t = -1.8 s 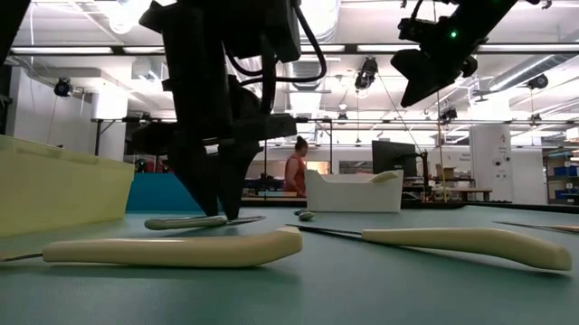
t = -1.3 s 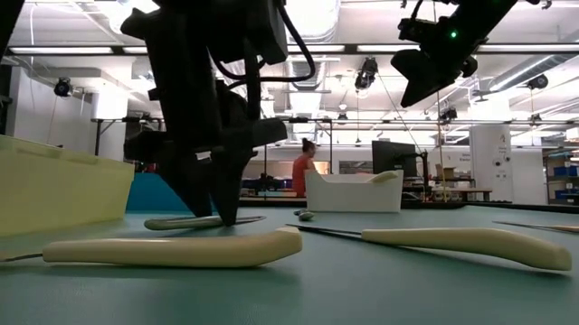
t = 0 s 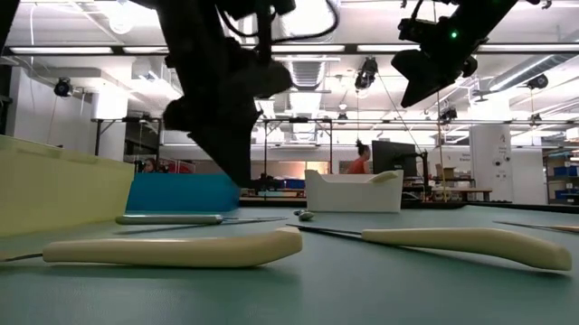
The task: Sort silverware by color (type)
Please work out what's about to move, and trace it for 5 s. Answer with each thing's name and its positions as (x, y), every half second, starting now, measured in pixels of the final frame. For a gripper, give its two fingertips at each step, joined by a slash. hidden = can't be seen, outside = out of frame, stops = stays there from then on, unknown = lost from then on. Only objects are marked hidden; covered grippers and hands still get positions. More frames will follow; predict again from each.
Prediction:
green-handled knife: (195, 219) (195, 219) (195, 219) (196, 220) (196, 221) (197, 222) (197, 206) (197, 222) stops
small gray-green utensil: (304, 215) (304, 215) (304, 215) (304, 215) (302, 214) (300, 213) (294, 210) (288, 214) stops
robot's left gripper: (246, 183)/(246, 183) (242, 178)/(242, 178) (240, 189)/(240, 189) (221, 204)/(230, 210) (211, 223)/(220, 228) (209, 237)/(211, 238) (214, 206)/(216, 206) (213, 199)/(213, 199) (238, 164)/(239, 164) (227, 189)/(227, 190) (215, 196)/(224, 199)

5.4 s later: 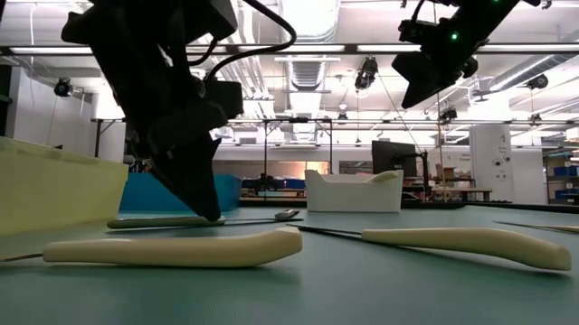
robot's left gripper: (207, 214)/(217, 217) (210, 222)/(221, 224) (217, 225)/(226, 229) (217, 231)/(218, 231) (211, 202)/(211, 203) (231, 178)/(231, 178) (231, 168)/(231, 168) (212, 172)/(212, 172) (223, 176)/(222, 176) (228, 196)/(225, 201) (212, 208)/(208, 215)
robot's right gripper: (403, 108)/(407, 107) (403, 108)/(407, 107) (404, 109)/(407, 108) (404, 109)/(407, 108) (404, 109)/(407, 108) (404, 110)/(407, 108) (358, 106)/(361, 108) (324, 165)/(325, 164) (306, 190)/(304, 190) (310, 203)/(308, 203) (311, 225)/(309, 224)

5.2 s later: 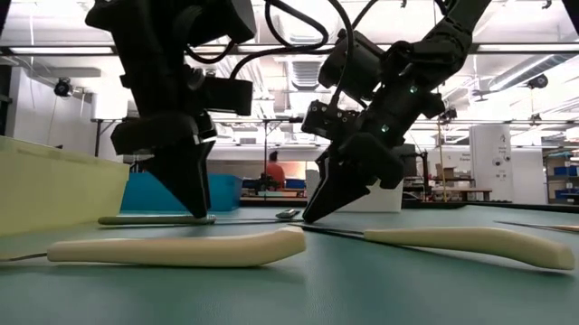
green-handled knife: (195, 220) (195, 220) (195, 221) (197, 220) (204, 222) (213, 223) (221, 225) stops
robot's left gripper: (207, 209)/(204, 215) (197, 222)/(195, 228) (193, 239)/(193, 239) (203, 210)/(203, 210) (192, 197)/(192, 197) (186, 224)/(185, 225) (201, 218)/(200, 218) (222, 208)/(221, 207) (232, 206)/(231, 204) (230, 243)/(228, 248) (231, 247)/(231, 247)
robot's right gripper: (311, 225)/(309, 224) (310, 225)/(309, 223) (309, 224)/(308, 223) (320, 209)/(319, 209) (307, 198)/(306, 198) (314, 218)/(313, 217) (314, 219)/(313, 217) (321, 201)/(320, 200) stops

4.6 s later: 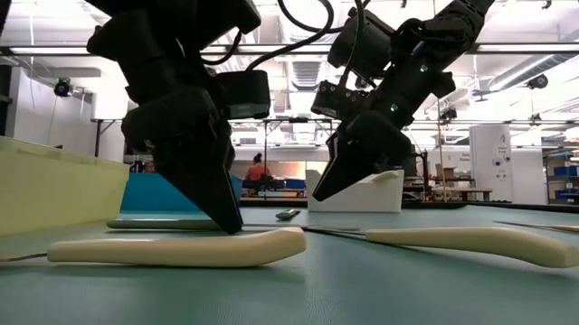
robot's left gripper: (228, 248)/(226, 253) (232, 241)/(232, 241) (239, 215)/(239, 215) (237, 214)/(237, 214) (228, 198)/(228, 198) (193, 224)/(193, 224) (188, 228)/(188, 228) (201, 210)/(201, 210) (251, 168)/(253, 169) (224, 176)/(224, 177) (220, 174)/(221, 173)
robot's right gripper: (318, 199)/(317, 198) (320, 200)/(318, 199) (330, 194)/(328, 193) (327, 200)/(324, 202) (319, 215)/(318, 214) (325, 205)/(323, 206) (320, 222)/(319, 222) (327, 216)/(326, 216) (326, 213)/(325, 213) (317, 207)/(316, 207) (311, 199)/(311, 197)

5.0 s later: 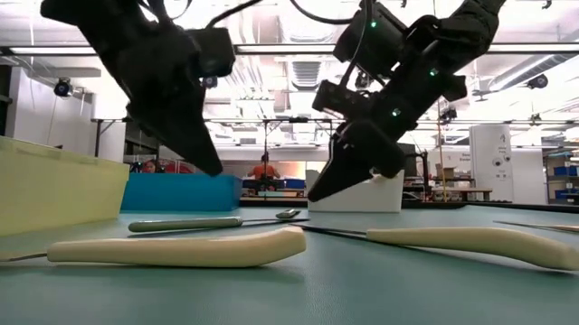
robot's left gripper: (220, 174)/(221, 173) (214, 214)/(222, 214) (222, 215)/(236, 219) (232, 225)/(244, 229) (239, 225)/(240, 225) (242, 216)/(242, 216) (245, 189)/(245, 189) (237, 194)/(238, 194) (234, 213)/(244, 215) (229, 217)/(240, 221) (219, 226)/(226, 228)
robot's right gripper: (311, 199)/(311, 197) (306, 193)/(305, 191) (298, 185)/(297, 182) (298, 185)/(298, 183) (296, 183)/(296, 180) (296, 183)/(296, 181) (297, 184)/(296, 181) (297, 177)/(293, 177) stops

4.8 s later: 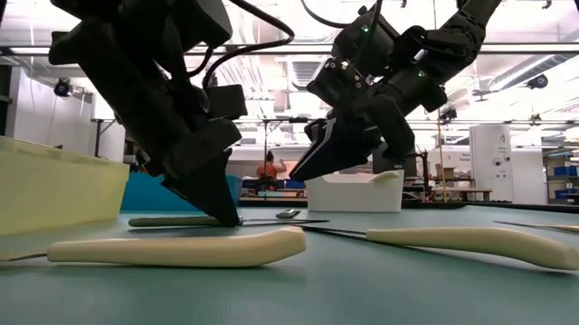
green-handled knife: (221, 221) (221, 220) (222, 218) (223, 218) (223, 218) (223, 218) (224, 213) (226, 209) (228, 205) (228, 206) (227, 209)
robot's left gripper: (222, 222)/(232, 226) (220, 227)/(221, 228) (227, 219)/(228, 219) (226, 219)/(227, 219) (226, 220)/(228, 219) (227, 220)/(228, 220) (229, 217)/(230, 217) (226, 199)/(232, 200) (227, 200)/(231, 202) (229, 200)/(232, 203) (223, 209)/(226, 212)
robot's right gripper: (296, 178)/(293, 177) (296, 178)/(293, 177) (296, 178)/(293, 177) (293, 179)/(291, 178) (300, 211)/(295, 204) (302, 215)/(299, 210) (302, 222)/(301, 221) (307, 220)/(306, 220) stops

